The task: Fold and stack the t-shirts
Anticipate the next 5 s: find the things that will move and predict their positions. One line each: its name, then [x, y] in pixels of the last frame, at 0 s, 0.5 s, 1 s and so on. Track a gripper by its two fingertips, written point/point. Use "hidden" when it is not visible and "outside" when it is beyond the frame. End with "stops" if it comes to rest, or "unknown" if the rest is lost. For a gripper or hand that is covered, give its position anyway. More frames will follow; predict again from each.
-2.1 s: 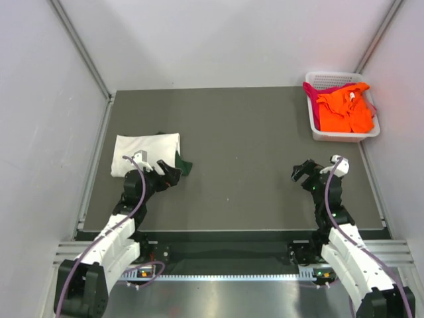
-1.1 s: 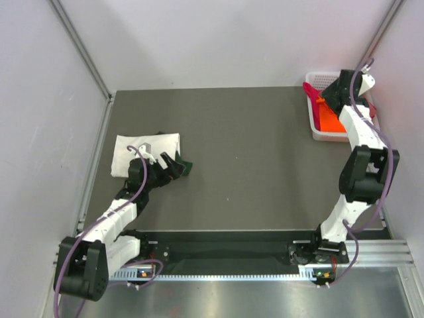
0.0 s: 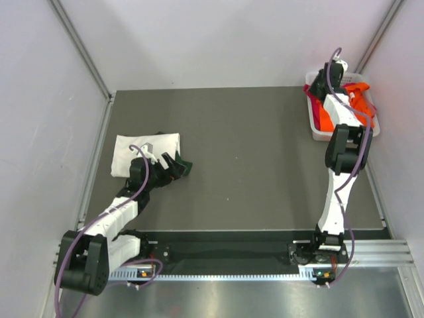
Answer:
crimson t-shirt: [328, 104] [325, 92] [318, 75] [291, 118] [291, 133] [273, 110] [252, 162] [246, 178] stops
orange t-shirt: [345, 110] [343, 109] [339, 108] [332, 119] stops
folded white and green t-shirt: [148, 156] [148, 156] [148, 156] [148, 156] [148, 156] [148, 156] [148, 156] [148, 156] [146, 156] [138, 156] [136, 157]
robot's left gripper: [171, 175]/[185, 168] [172, 175]/[186, 168] [172, 175]/[187, 168] [175, 175]/[190, 170] [177, 176]/[193, 171] [177, 176]/[193, 172] [179, 177]/[194, 173] [189, 169]/[205, 166] [185, 164]/[200, 160] [166, 167]/[179, 158] [190, 185]/[206, 183]
robot's right gripper: [310, 89]/[313, 91] [316, 80]/[316, 80] [320, 41]/[320, 41] [279, 106]/[279, 106] [292, 103]/[292, 103] [294, 50]/[294, 50] [271, 117]/[292, 117] [272, 155]/[285, 156] [274, 150]/[284, 151] [273, 151]/[285, 152] [264, 158]/[278, 158]

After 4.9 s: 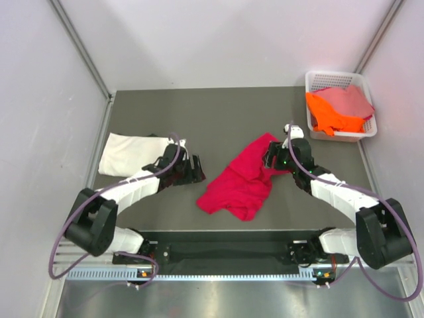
crimson t-shirt: [246, 178] [246, 178] [246, 178] [239, 163] [246, 136] [217, 164] [217, 164] [217, 164] [219, 162] [231, 153] [241, 142]
robot's left gripper: [189, 181]/[205, 178] [197, 204]/[212, 204] [214, 207]/[214, 207] [196, 155]/[196, 155] [179, 105]/[179, 105] [179, 135]/[179, 135] [174, 142]/[174, 142] [173, 142]/[173, 142] [172, 144]/[172, 144] [171, 145]/[171, 145] [164, 148]/[164, 148]
robot's right gripper: [263, 158]/[277, 158] [265, 157]/[282, 158] [272, 163]/[274, 163] [285, 145]/[285, 145] [297, 116]/[320, 119] [271, 155]/[284, 156] [262, 140]/[272, 141] [264, 142]/[272, 143] [270, 146]/[270, 146] [297, 105]/[297, 105] [318, 109]/[318, 109]

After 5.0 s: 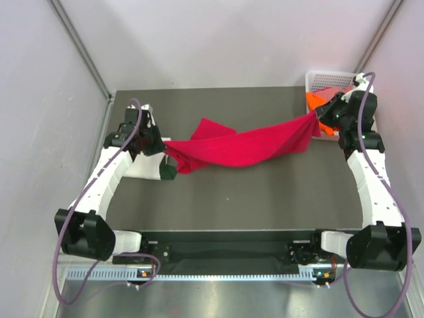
crimson t-shirt: [241, 143] [235, 119] [245, 160] [233, 171] [231, 168] [231, 168] [231, 168] [231, 168] [231, 168] [233, 165] [234, 163]
robot's left gripper: [165, 149]/[165, 149] [141, 104]/[141, 104] [118, 107]/[118, 107] [164, 135]/[164, 135] [162, 131]/[179, 120] [149, 160]/[164, 146] [158, 183]/[174, 171] [172, 201]/[189, 191] [179, 197]/[195, 188] [189, 168]/[203, 159] [183, 164]/[197, 156]
robot's right gripper: [318, 109]/[318, 109] [340, 92]/[340, 92] [386, 104]/[386, 104] [314, 118]/[314, 118] [282, 104]/[299, 113] [304, 141]/[318, 152] [309, 162]/[320, 172] [313, 168]/[324, 179] [310, 171]/[322, 182] stops

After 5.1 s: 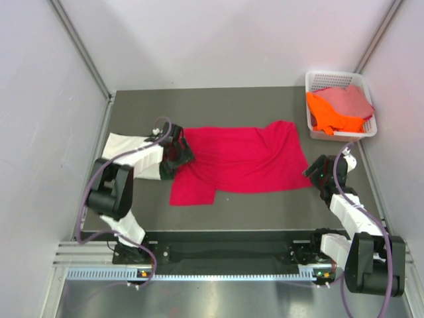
crimson t-shirt: [234, 162] [234, 162] [234, 162] [234, 162] [234, 162] [234, 162] [234, 162] [234, 162] [234, 162] [232, 158] [225, 143]
robot's left gripper: [179, 169]/[194, 161] [164, 188]/[181, 177] [162, 198]/[179, 188] [162, 200]/[178, 190] [161, 202]/[178, 192] [162, 205]/[178, 196] [164, 212]/[179, 202] [170, 208]/[183, 199] [176, 199]/[176, 199] [172, 196]/[172, 196] [170, 123]/[170, 123]
robot's right gripper: [308, 171]/[319, 181] [309, 174]/[320, 184] [308, 180]/[316, 189] [308, 177]/[314, 184] [312, 179]/[314, 182] [314, 180]/[314, 180] [314, 180]/[314, 180] [314, 179]/[314, 179] [314, 179]/[314, 179] [312, 176]/[312, 176] [302, 119]/[302, 119]

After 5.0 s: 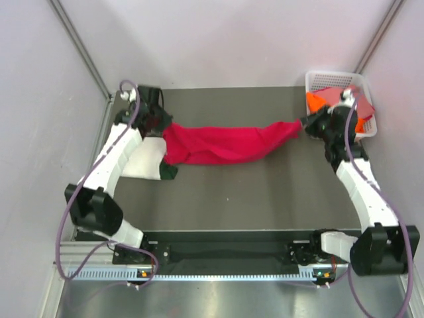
crimson t-shirt: [225, 143] [230, 124] [229, 142] [230, 153] [237, 120] [241, 96] [238, 127] [238, 143] [240, 149] [239, 145] [238, 138]
robot's left gripper: [170, 123]/[170, 123] [148, 74]/[148, 74] [65, 63]/[65, 63] [164, 46]/[164, 46] [159, 6]/[159, 6] [184, 77]/[184, 77] [168, 119]/[168, 119] [177, 168]/[177, 168] [184, 182]/[184, 182] [186, 159]/[186, 159] [178, 141]/[178, 141]
robot's right gripper: [302, 119]/[302, 119] [312, 83]/[312, 83] [383, 111]/[383, 111] [318, 75]/[318, 75] [322, 25]/[322, 25] [301, 103]/[301, 103] [299, 142]/[299, 142] [320, 160]/[320, 160] [316, 176]/[316, 176] [315, 161]/[315, 161] [314, 150]/[314, 150]

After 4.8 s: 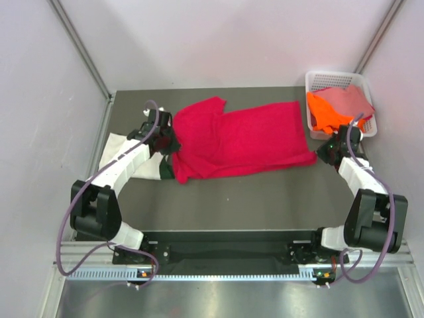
folded white and green t-shirt: [136, 157] [136, 157] [136, 157] [136, 157] [136, 157] [136, 157] [136, 157] [136, 157] [136, 157] [129, 157] [127, 157]
robot's left gripper: [179, 149]/[179, 149] [181, 127]/[181, 127] [180, 127]/[180, 127] [177, 128]/[184, 124] [165, 124]/[181, 116] [157, 151]/[173, 141] [159, 163]/[173, 153] [159, 165]/[173, 156] [158, 165]/[172, 159] [145, 166]/[156, 159] [142, 165]/[155, 156]
robot's right gripper: [316, 152]/[316, 152] [312, 142]/[312, 142] [312, 141]/[312, 141] [308, 133]/[316, 143] [309, 142]/[318, 153] [304, 153]/[310, 161] [305, 154]/[308, 158] [310, 158]/[310, 158] [310, 158]/[310, 158] [306, 155]/[310, 160] [305, 155]/[310, 162]

